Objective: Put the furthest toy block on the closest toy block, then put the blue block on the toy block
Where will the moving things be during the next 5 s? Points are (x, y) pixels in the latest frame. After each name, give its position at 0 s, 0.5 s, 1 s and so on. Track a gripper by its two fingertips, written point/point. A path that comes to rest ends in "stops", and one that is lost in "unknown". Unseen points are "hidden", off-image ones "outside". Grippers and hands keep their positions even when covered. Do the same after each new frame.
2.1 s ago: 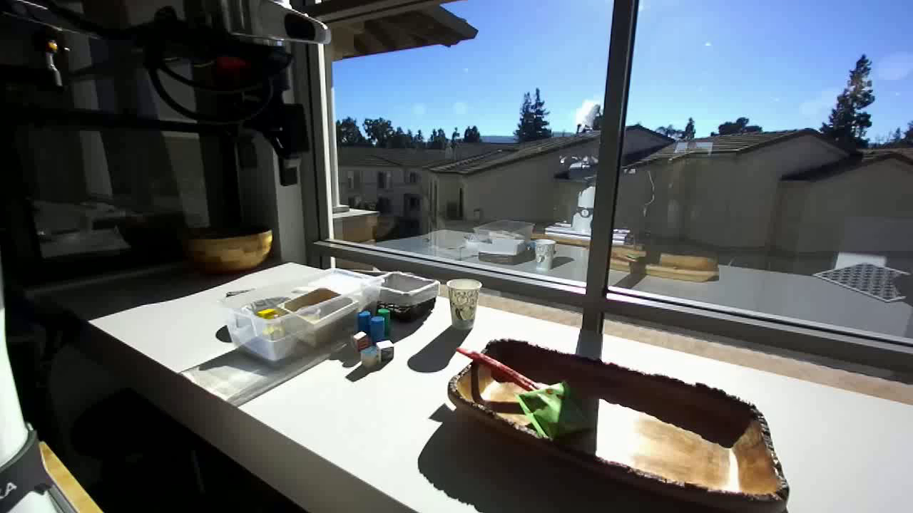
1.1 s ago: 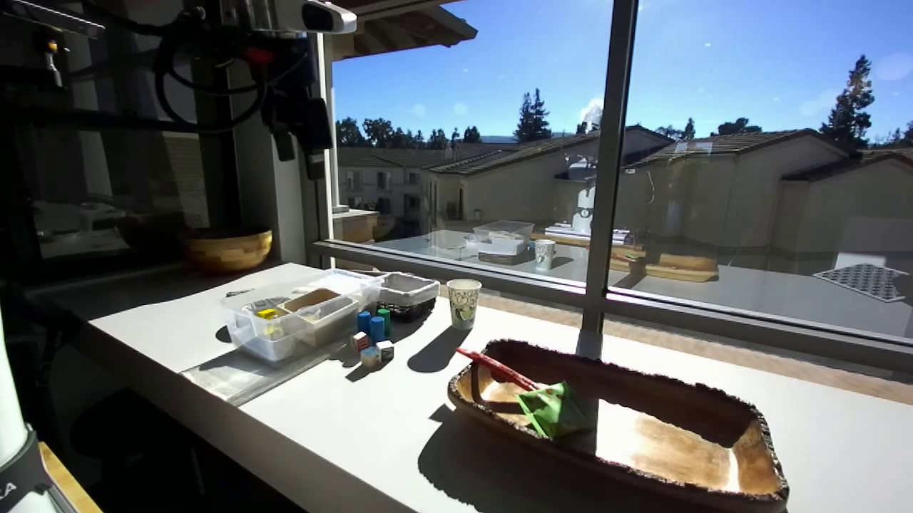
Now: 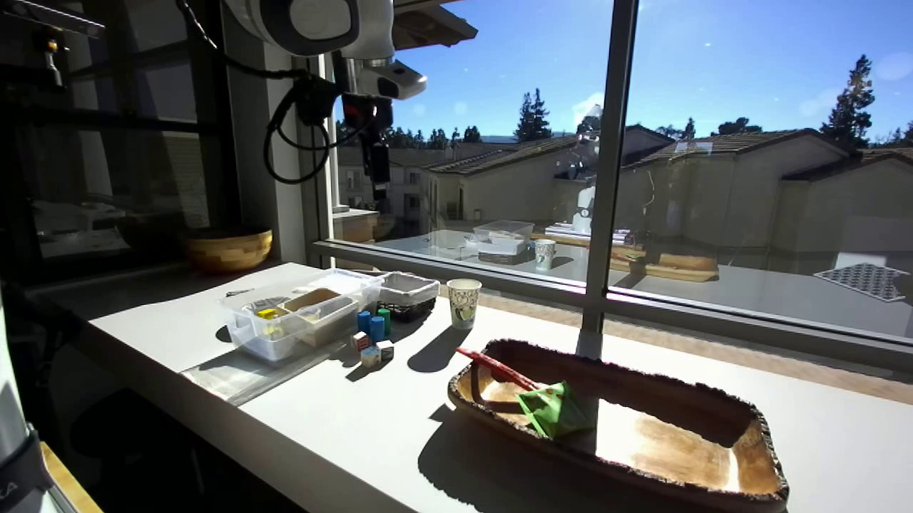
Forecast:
gripper: (380, 199)/(371, 177) (376, 209)/(364, 187) (387, 250)/(365, 237) (425, 250)/(398, 238) (425, 254)/(397, 241) (413, 287)/(385, 271) (412, 307)/(383, 292) (411, 323)/(385, 309) (397, 336)/(374, 320) (396, 341)/(374, 324) (401, 346)/(380, 330)

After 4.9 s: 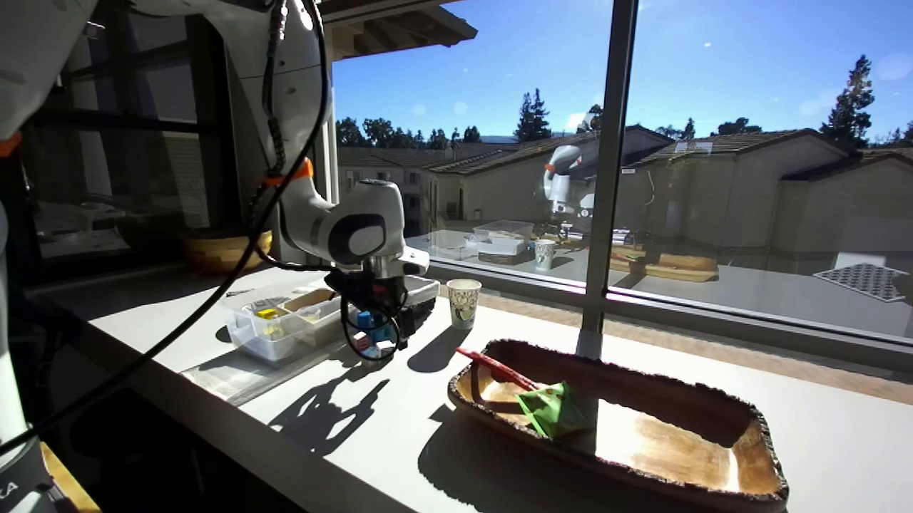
gripper: (401, 345)/(379, 328) (392, 346)/(378, 334) (389, 345)/(381, 337) (391, 344)/(383, 337) (384, 329)/(376, 322) (382, 326)/(374, 320) (384, 330)/(376, 325) (384, 329)/(376, 323) (379, 334)/(371, 328) stops

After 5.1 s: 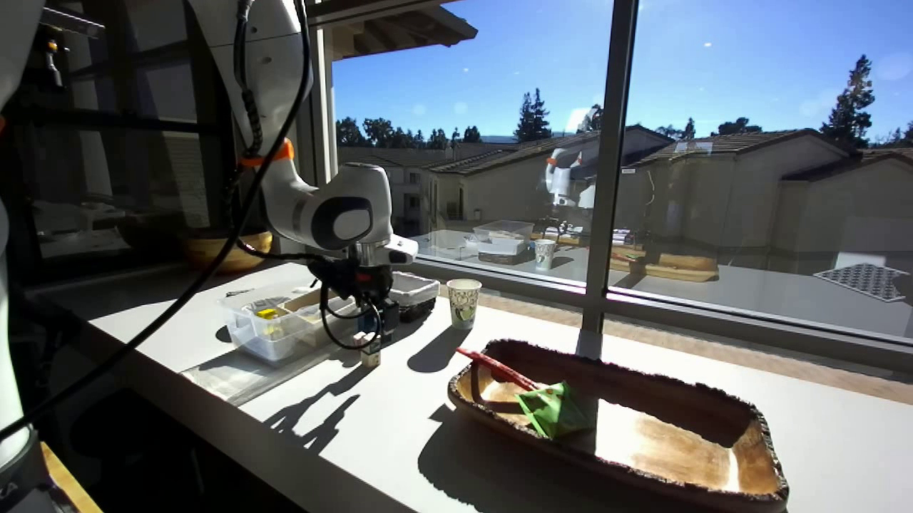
gripper: (385, 339)/(370, 326) (388, 325)/(366, 308) (378, 307)/(355, 292) (372, 302)/(351, 286) (392, 302)/(369, 285) (395, 310)/(372, 291) (395, 321)/(372, 302) (392, 327)/(370, 307) (387, 329)/(372, 315) (389, 329)/(374, 315) (388, 325)/(380, 318)

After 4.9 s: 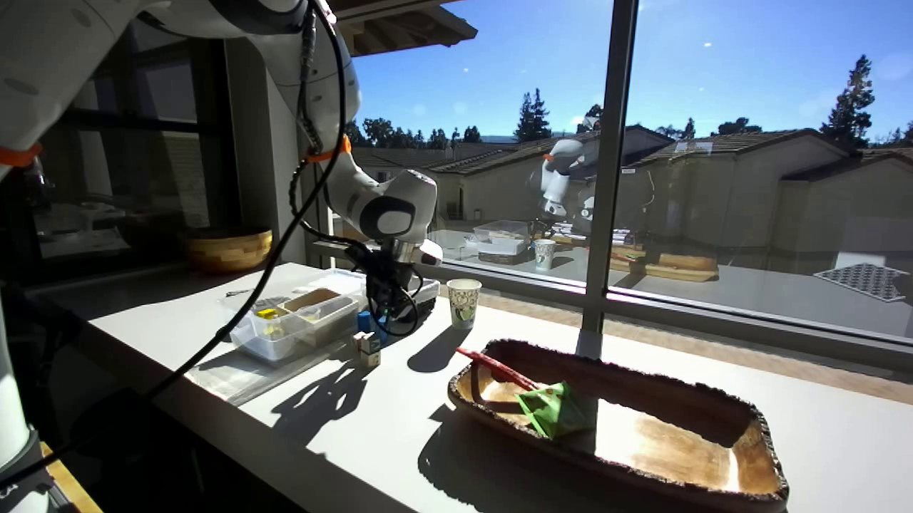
blue cylindrical block: (377, 331) (375, 326) (373, 321) (365, 310) (358, 305) (358, 306) (360, 310) (362, 314) stops
gripper: (388, 325)/(380, 318) (387, 326)/(379, 318) (382, 315)/(374, 308) (375, 301)/(367, 294) (366, 296)/(358, 290) (364, 301)/(356, 295) (366, 305)/(358, 300) (370, 305)/(362, 300) stops

